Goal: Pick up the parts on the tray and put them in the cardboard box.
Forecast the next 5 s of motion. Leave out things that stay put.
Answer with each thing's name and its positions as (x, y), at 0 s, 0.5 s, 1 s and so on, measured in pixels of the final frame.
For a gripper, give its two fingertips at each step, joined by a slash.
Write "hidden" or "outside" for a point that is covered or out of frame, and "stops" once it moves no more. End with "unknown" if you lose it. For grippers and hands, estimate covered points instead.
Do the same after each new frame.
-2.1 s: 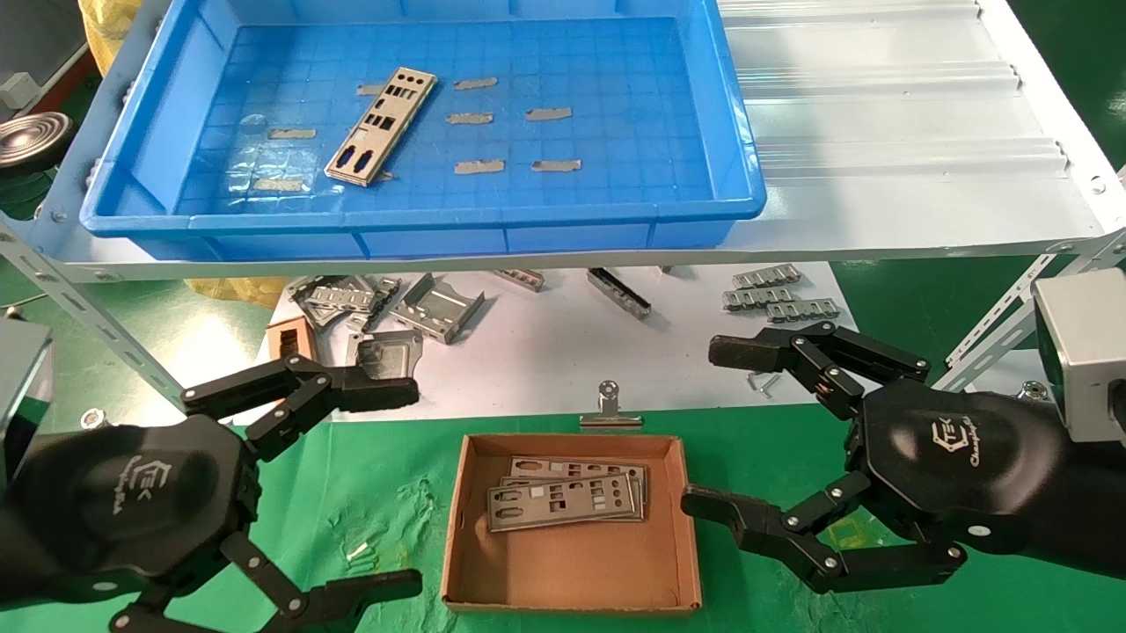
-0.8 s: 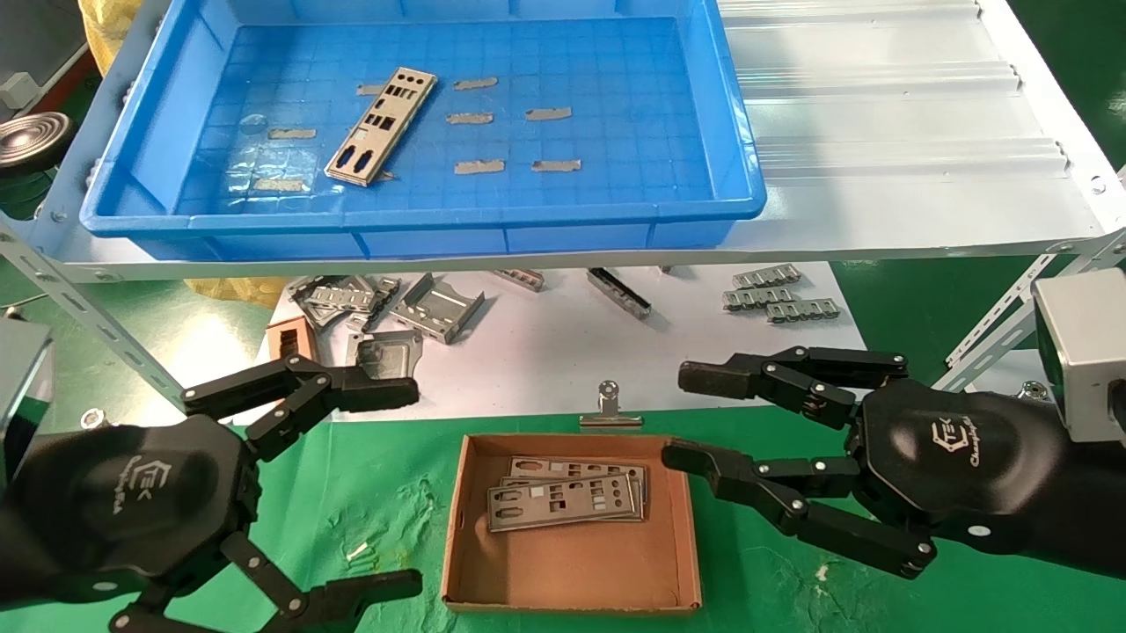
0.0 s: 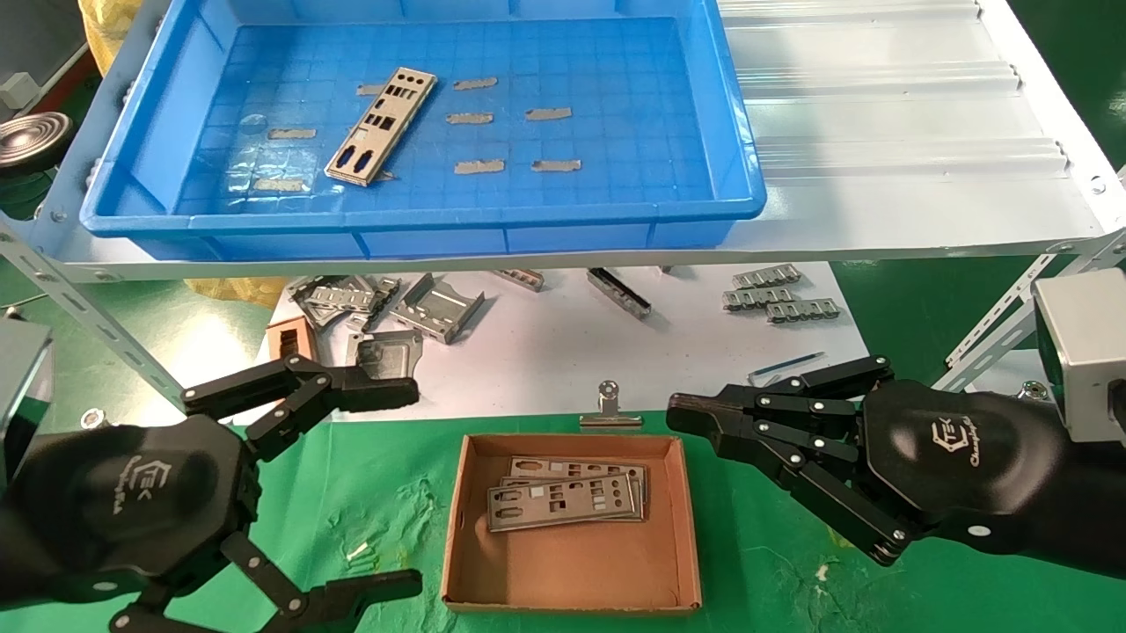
metal I/O shield plate: (380, 125) (380, 125) (380, 125) (380, 125) (380, 125) (379, 120) (376, 100) (373, 80) (373, 69) (391, 81) (436, 193)
metal I/O shield plate: (382, 128) (382, 128) (382, 128) (382, 128) (382, 128) (381, 126) (378, 117) (375, 108) (373, 107) (373, 118) (373, 118)
robot's left gripper: (408, 542)/(405, 394) (438, 219)/(403, 122) (453, 90)/(404, 28) (425, 94)/(369, 50) (430, 120)/(376, 80) (423, 122)/(375, 86) (416, 108)/(386, 86) (410, 75)/(388, 58) (417, 56)/(395, 38) (441, 48)/(421, 26) (458, 118)/(447, 79)
robot's right gripper: (669, 411)/(671, 399) (670, 409)/(671, 401) (670, 409)/(671, 401) (669, 410)/(671, 401) (669, 426)/(675, 386) (678, 463)/(691, 359) (690, 487)/(706, 345) stops

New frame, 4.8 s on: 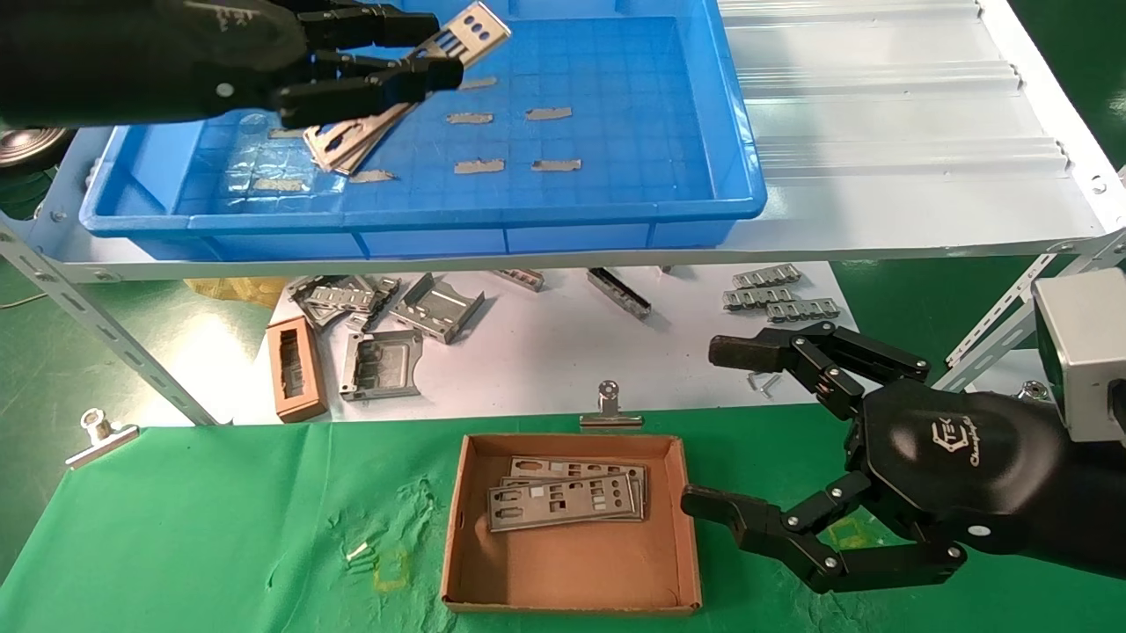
metal I/O shield plate: (408, 86) (468, 316) (541, 452) (564, 506) (554, 505) (561, 537) stops
robot's left gripper: (455, 64)/(439, 34) (482, 276)/(480, 230) (560, 485)/(563, 446) (589, 524)/(593, 492) (582, 517)/(586, 481) (581, 521)/(581, 456) (567, 518)/(557, 425) (554, 514)/(544, 415) (520, 508)/(511, 402) (479, 512)/(472, 394) (436, 534)/(432, 399)

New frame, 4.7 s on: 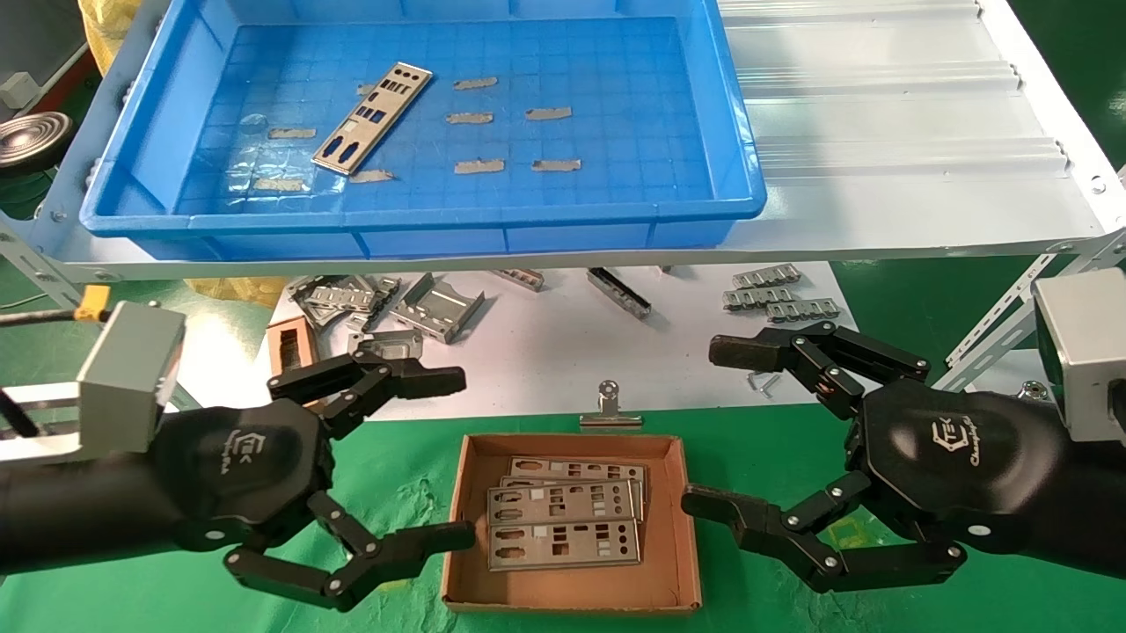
robot's left gripper: (462, 518)/(455, 394) (420, 549)/(418, 405) (403, 573)/(404, 416) stops

